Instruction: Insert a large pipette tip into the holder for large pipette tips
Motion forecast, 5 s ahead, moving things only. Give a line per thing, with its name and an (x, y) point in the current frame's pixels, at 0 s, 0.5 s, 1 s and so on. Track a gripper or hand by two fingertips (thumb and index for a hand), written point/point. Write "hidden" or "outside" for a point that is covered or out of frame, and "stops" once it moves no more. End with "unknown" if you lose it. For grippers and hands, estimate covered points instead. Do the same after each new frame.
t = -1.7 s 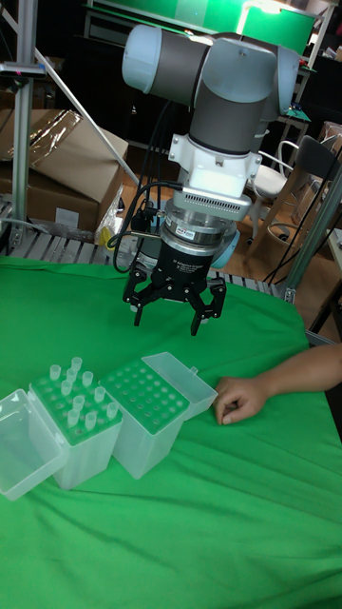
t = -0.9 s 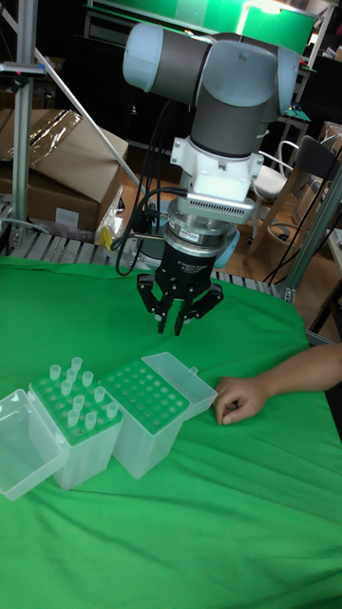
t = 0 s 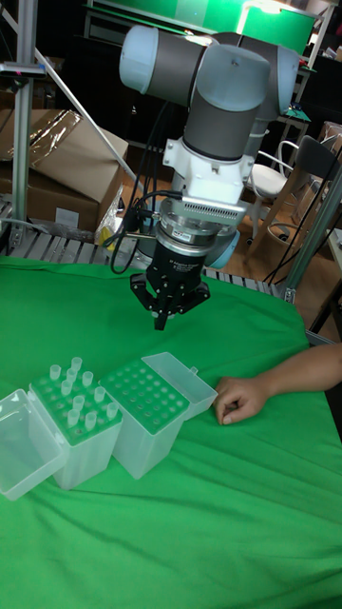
black two-finger gripper: (157, 329)/(161, 330) (152, 328)/(157, 328) (147, 326)/(152, 327) (147, 328)/(155, 329) (146, 329)/(159, 330) (141, 330)/(158, 331) (112, 332)/(135, 331) (81, 338)/(105, 336) (66, 344)/(91, 342) (64, 348)/(89, 348) (63, 350)/(88, 351)

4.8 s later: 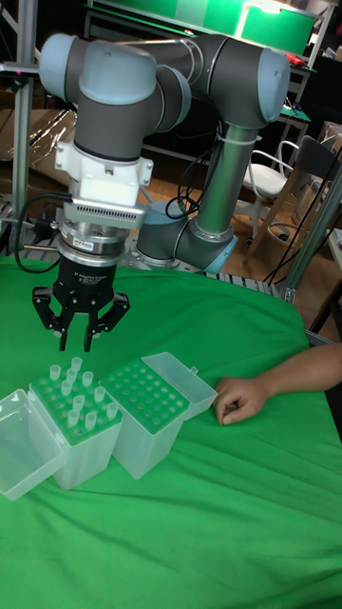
large translucent pipette tip: (74, 384) (74, 384) (74, 384) (74, 384) (73, 384) (73, 384) (73, 384) (74, 384) (74, 384) (74, 382) (74, 377)
black two-finger gripper: (62, 351)/(87, 351) (64, 350)/(88, 351) (66, 350)/(90, 351) (66, 352)/(89, 353) (64, 357)/(87, 358) (62, 362)/(84, 363) (63, 365)/(84, 366) (67, 367)/(84, 367) (71, 369)/(84, 369) (70, 368)/(83, 368) (70, 362)/(82, 363)

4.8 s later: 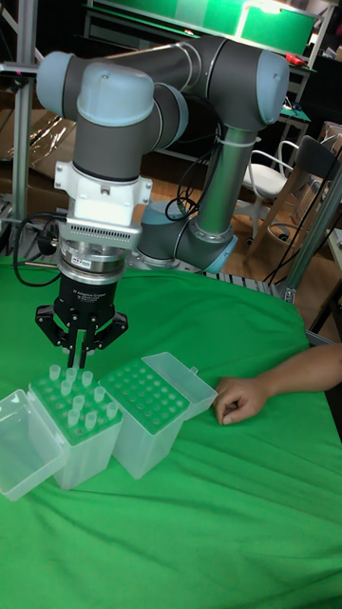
large translucent pipette tip: (74, 382) (74, 371) (75, 360) (76, 349) (76, 338) (77, 330) (82, 328) (87, 326) (99, 324) (125, 322) (150, 319)
large translucent pipette tip: (54, 392) (53, 391) (53, 390) (52, 390) (52, 389) (52, 389) (53, 390) (54, 392) (58, 392) (69, 392) (80, 392)
clear lidded tip box with green rack: (154, 411) (155, 411) (155, 411) (156, 410) (156, 410) (156, 410) (160, 411) (164, 411) (166, 414) (166, 422) (166, 429)
black two-finger gripper: (70, 367)/(82, 368) (71, 355)/(83, 355) (72, 343)/(84, 343) (73, 330)/(85, 331) (74, 318)/(87, 319) (76, 309)/(89, 310) (81, 305)/(94, 306) (86, 302)/(99, 303) (99, 300)/(112, 301) (126, 298)/(139, 299) (152, 296)/(166, 297)
human hand: (224, 422)/(220, 423) (224, 422)/(220, 423) (224, 422)/(220, 423) (222, 417)/(216, 420) (211, 395)/(198, 403) (202, 377)/(183, 390) (211, 386)/(189, 397) (219, 395)/(195, 405) (224, 404)/(198, 414) (227, 416)/(199, 429) (229, 429)/(200, 443)

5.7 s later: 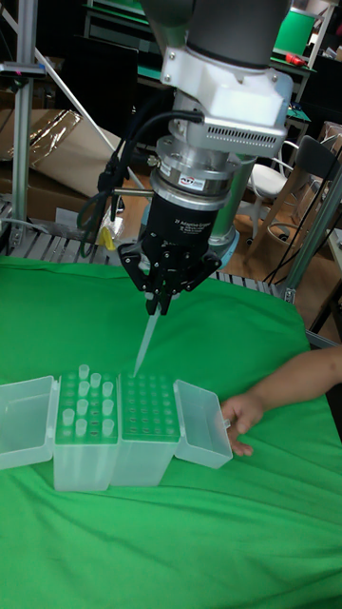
large translucent pipette tip: (148, 337) (147, 339) (147, 340) (147, 338) (148, 337) (145, 342) (142, 349) (138, 367) (133, 384) (130, 395) (130, 395)
black two-finger gripper: (151, 314)/(164, 315) (150, 316)/(162, 317) (149, 318)/(162, 319) (150, 316)/(163, 317) (151, 314)/(164, 315) (149, 319)/(161, 320) (146, 325)/(158, 325) (140, 332)/(154, 331) (135, 338)/(150, 337) (120, 347)/(136, 346) (94, 360)/(113, 357)
human hand: (240, 430)/(219, 433) (240, 431)/(219, 433) (237, 428)/(217, 431) (225, 411)/(204, 420) (213, 395)/(191, 410) (213, 395)/(191, 410) (213, 395)/(191, 410) (214, 395)/(192, 411) (215, 396)/(193, 412) (201, 388)/(184, 401) (173, 374)/(165, 380)

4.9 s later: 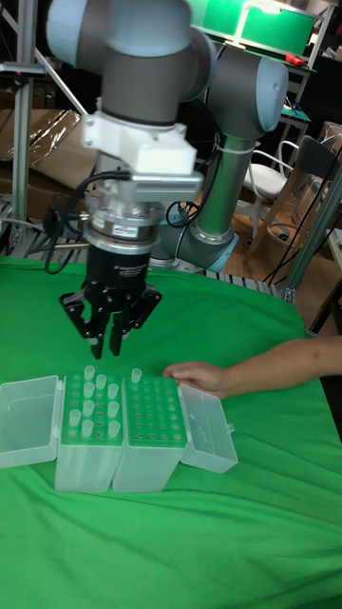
large translucent pipette tip: (130, 395) (130, 395) (130, 395) (130, 396) (130, 399) (129, 401) (129, 402) (128, 403) stops
large translucent pipette tip: (85, 392) (85, 392) (85, 392) (85, 392) (85, 390) (85, 389) (85, 387) (85, 386) (86, 375) (89, 350) (106, 332)
clear lidded tip box with green rack: (61, 429) (61, 429) (61, 429) (61, 429) (59, 426) (57, 424) (56, 424) (55, 427) (55, 425) (54, 419) (54, 410)
black two-finger gripper: (97, 358)/(115, 355) (83, 369)/(105, 363) (76, 377)/(100, 370) (77, 379)/(101, 373) (78, 378)/(100, 373) (80, 377)/(99, 373) (81, 376)/(98, 372) (81, 373)/(95, 370) (83, 361)/(96, 359) (87, 333)/(100, 332) (106, 313)/(120, 312)
human hand: (173, 373)/(165, 379) (176, 377)/(169, 387) (146, 374)/(141, 389) (97, 368)/(95, 385) (94, 370)/(90, 387) (91, 372)/(85, 389) (89, 374)/(83, 390) (90, 376)/(84, 393) (92, 376)/(85, 392) (95, 372)/(88, 388) (116, 373)/(108, 388)

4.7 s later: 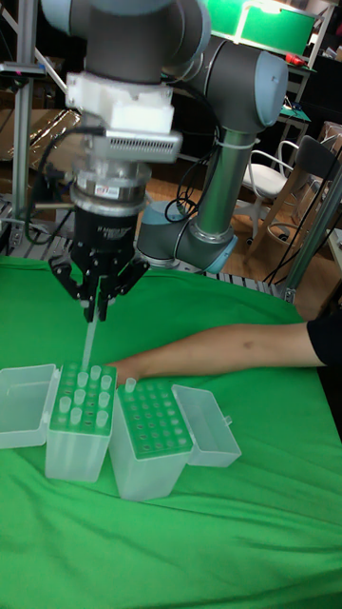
large translucent pipette tip: (127, 404) (127, 404) (127, 404) (127, 404) (129, 403) (131, 402) (133, 401) (134, 402) stops
large translucent pipette tip: (90, 340) (117, 326) (145, 312) (167, 301) (172, 318) (176, 335) (179, 347) (178, 348) (178, 349) (177, 349) (176, 353)
clear lidded tip box with green rack: (53, 416) (55, 405) (57, 395) (58, 386) stops
black two-finger gripper: (89, 322)/(102, 321) (118, 307)/(131, 307) (147, 292)/(160, 293) (170, 280)/(184, 281) (175, 298)/(189, 299) (181, 315)/(195, 316) (184, 327)/(197, 327) (183, 329)/(197, 329) (183, 330)/(196, 330) (182, 330)/(195, 330) (181, 334)/(194, 334)
human hand: (96, 370)/(89, 387) (129, 375)/(120, 389) (161, 381)/(151, 391) (187, 385)/(176, 392) (200, 392)/(181, 399) (214, 398)/(187, 405) (222, 403)/(190, 409) (223, 404)/(191, 410) stops

